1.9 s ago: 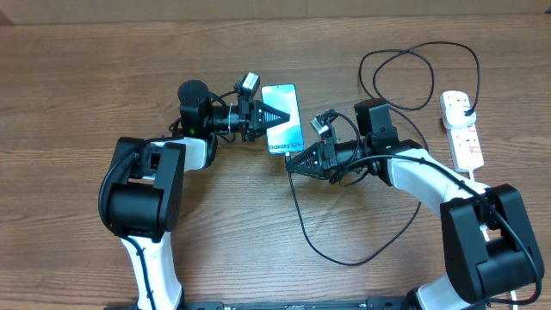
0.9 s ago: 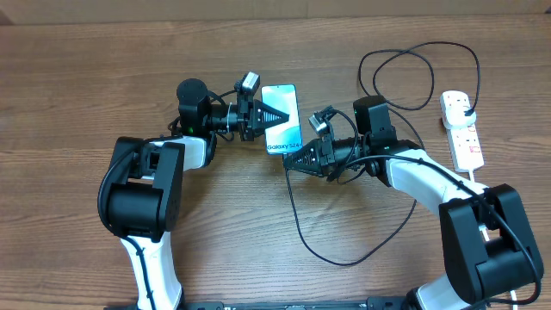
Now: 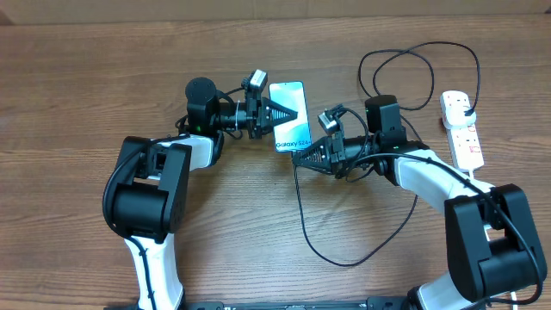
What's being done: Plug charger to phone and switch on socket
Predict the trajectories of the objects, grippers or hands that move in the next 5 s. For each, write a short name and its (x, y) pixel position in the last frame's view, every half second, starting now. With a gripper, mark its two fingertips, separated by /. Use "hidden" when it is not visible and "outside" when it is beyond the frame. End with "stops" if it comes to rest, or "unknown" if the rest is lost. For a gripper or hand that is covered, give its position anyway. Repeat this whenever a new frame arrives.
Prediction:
blue-screen smartphone: (290, 116) (300, 137) (299, 135) (300, 137) (289, 136) (283, 139) (281, 143) (279, 147) stops
robot's left gripper: (297, 118)/(297, 117) (306, 138)/(306, 137) (298, 134)/(298, 134) (305, 140)/(306, 140) (288, 135)/(289, 135) (285, 142)/(286, 142) (278, 147)/(284, 145) (268, 152)/(285, 146) (242, 164)/(275, 154) (234, 141)/(272, 134) (240, 138)/(280, 133)
robot's right gripper: (295, 159)/(295, 159) (300, 144)/(306, 156) (314, 155)/(335, 164) (319, 164)/(344, 172) (320, 165)/(346, 172) (320, 167)/(346, 174) (320, 168)/(346, 174) (321, 169)/(347, 176) (340, 159)/(370, 170) (485, 100)/(516, 128) (509, 120)/(509, 120)

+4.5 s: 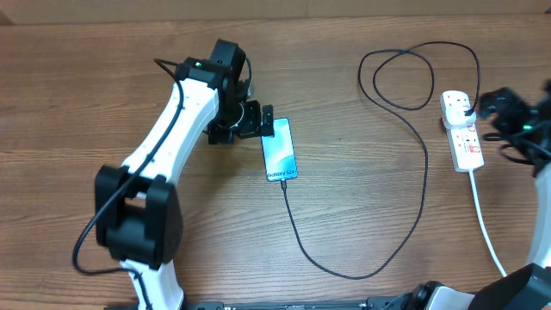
robot's left gripper: (234, 141)/(272, 134) (240, 138)/(280, 133) (241, 137)/(281, 132) (241, 136)/(281, 131) (241, 135)/(281, 131) (241, 135)/(281, 131) (241, 135)/(281, 131) (241, 135)/(281, 131) (240, 140)/(279, 136) (234, 138)/(279, 145) (182, 197)/(235, 212)
robot's right gripper: (485, 100)/(516, 128) (509, 120)/(509, 120) (483, 122)/(483, 122) (473, 129)/(473, 129) (474, 128)/(474, 128) (473, 127)/(473, 127) (470, 130)/(470, 130) (461, 135)/(461, 135) (486, 115)/(486, 115) (391, 132)/(402, 132) (373, 187)/(417, 183)

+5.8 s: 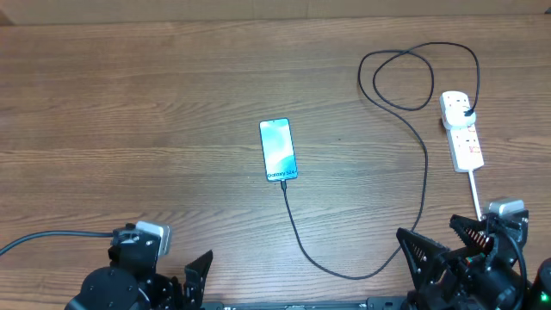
robot's left gripper: (161, 240)/(211, 254) (160, 244)/(209, 257) (112, 248)/(161, 226) (78, 205)/(128, 180) (101, 181)/(147, 170) (107, 182)/(149, 168) (124, 192)/(163, 178) stops
robot's right gripper: (402, 231)/(449, 218) (402, 231)/(449, 218) (402, 231)/(449, 218) (401, 231)/(449, 218) (401, 231)/(449, 218) (401, 231)/(449, 218) (401, 231)/(449, 218) (401, 231)/(449, 218) (403, 229)/(452, 218) (376, 179)/(422, 166) (365, 188)/(407, 173)

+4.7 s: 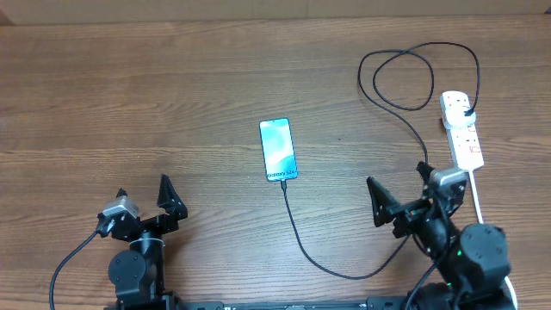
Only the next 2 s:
robot's right gripper: (370, 181)/(415, 166) (363, 191)/(404, 175) (361, 188)/(400, 172) stops

